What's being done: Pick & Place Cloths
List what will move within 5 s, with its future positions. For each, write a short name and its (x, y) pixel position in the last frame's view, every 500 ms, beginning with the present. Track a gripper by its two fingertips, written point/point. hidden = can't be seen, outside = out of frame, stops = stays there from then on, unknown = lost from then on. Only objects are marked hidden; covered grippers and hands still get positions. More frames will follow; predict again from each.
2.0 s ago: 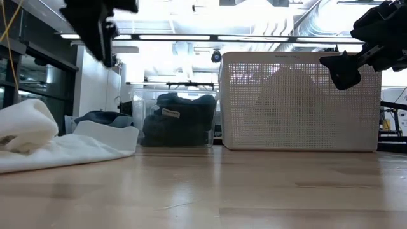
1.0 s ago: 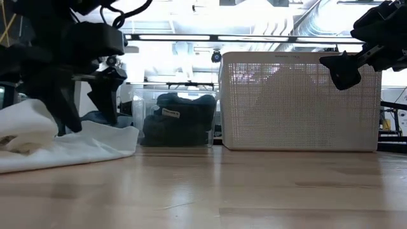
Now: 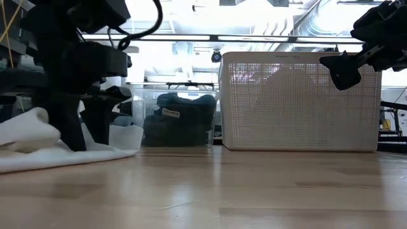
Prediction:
white cloth: (76, 149) (118, 139) (179, 109) (170, 85) (160, 61) (155, 42) (166, 43) (174, 49) (179, 65) (184, 80) (187, 90)
cream sock: (25, 131) (67, 130) (150, 119) (159, 123) (167, 127) (174, 130) stops
pink cloth: hidden (37, 161) (156, 141) (163, 141) (171, 141) (177, 141) stops
dark green Puma underwear: hidden hidden (42, 137) (57, 137) (72, 138) (85, 139) stops
robot's left gripper: (103, 150)/(83, 155) (138, 139)/(138, 139) (190, 81)/(190, 81) (180, 30)/(180, 30) outside outside (159, 3)/(159, 3) (173, 13)/(173, 13) (177, 40)/(177, 40) (175, 74)/(175, 74) (168, 84)/(168, 84)

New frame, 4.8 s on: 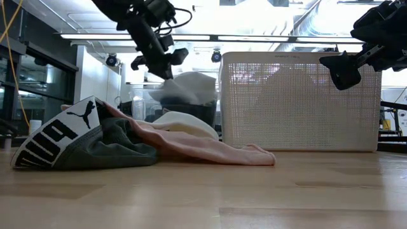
white cloth: (187, 90) (186, 91) (185, 93) (185, 93) (184, 92) (183, 96) (180, 100) (182, 97) (182, 97) (181, 103) (179, 103)
robot's left gripper: (171, 82)/(171, 82) (168, 91)/(168, 91) (163, 100)/(167, 99) (157, 80)/(168, 78) (176, 64)/(177, 64) (185, 85)/(185, 85) (182, 108)/(182, 108) (182, 86)/(182, 86) (196, 73)/(196, 73) (194, 97)/(194, 97) (189, 98)/(189, 98)

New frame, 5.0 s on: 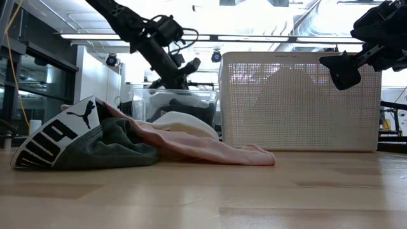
cream sock: (174, 130) (174, 130) (174, 130) (174, 130) (174, 130) (175, 131) (173, 124) (164, 104) (155, 84) (140, 68) (114, 56)
robot's left gripper: (189, 98)/(189, 98) (188, 80)/(195, 77) (169, 68)/(169, 65) (157, 84)/(153, 78) (171, 102)/(160, 104) (171, 122)/(161, 124) (165, 124)/(165, 124) (172, 91)/(172, 91) (153, 49)/(153, 49) (139, 19)/(139, 19) (114, 2)/(114, 2)

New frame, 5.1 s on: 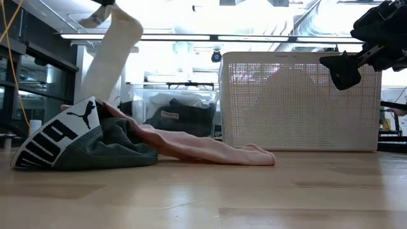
cream sock: (109, 54) (113, 66) (116, 76) (116, 76) (112, 70) (115, 80) (107, 101) (109, 115) hidden hidden hidden
robot's left gripper: (111, 4)/(111, 4) (104, 24)/(104, 24) (107, 46)/(107, 46) (111, 47)/(111, 47) (105, 32)/(105, 32) (106, 53)/(106, 53) (98, 86)/(98, 86) (98, 111)/(98, 111) (102, 128)/(102, 128) (103, 134)/(104, 134) (98, 116)/(104, 117)

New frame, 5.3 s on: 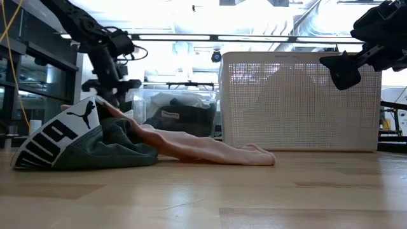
cream sock: (113, 120) (113, 120) (113, 121) (113, 119) (113, 117) (114, 110) (115, 102) (111, 111) (108, 118) stops
robot's left gripper: (117, 107)/(123, 107) (123, 103)/(131, 102) (122, 114)/(137, 110) (126, 118)/(138, 115) (130, 115)/(130, 115) (122, 96)/(122, 96) (131, 75)/(131, 75) (122, 99)/(122, 99) (106, 112)/(106, 112) (106, 106)/(114, 106) (111, 97)/(117, 97)

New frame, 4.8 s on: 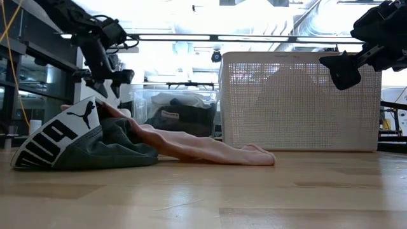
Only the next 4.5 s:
robot's left gripper: (109, 96)/(119, 96) (104, 102)/(104, 102) (107, 112)/(107, 112) (108, 121)/(108, 121) (107, 125)/(107, 125) (110, 110)/(117, 110) (113, 90)/(123, 89) (118, 84)/(121, 81) (95, 88)/(82, 86) (86, 103)/(64, 111)

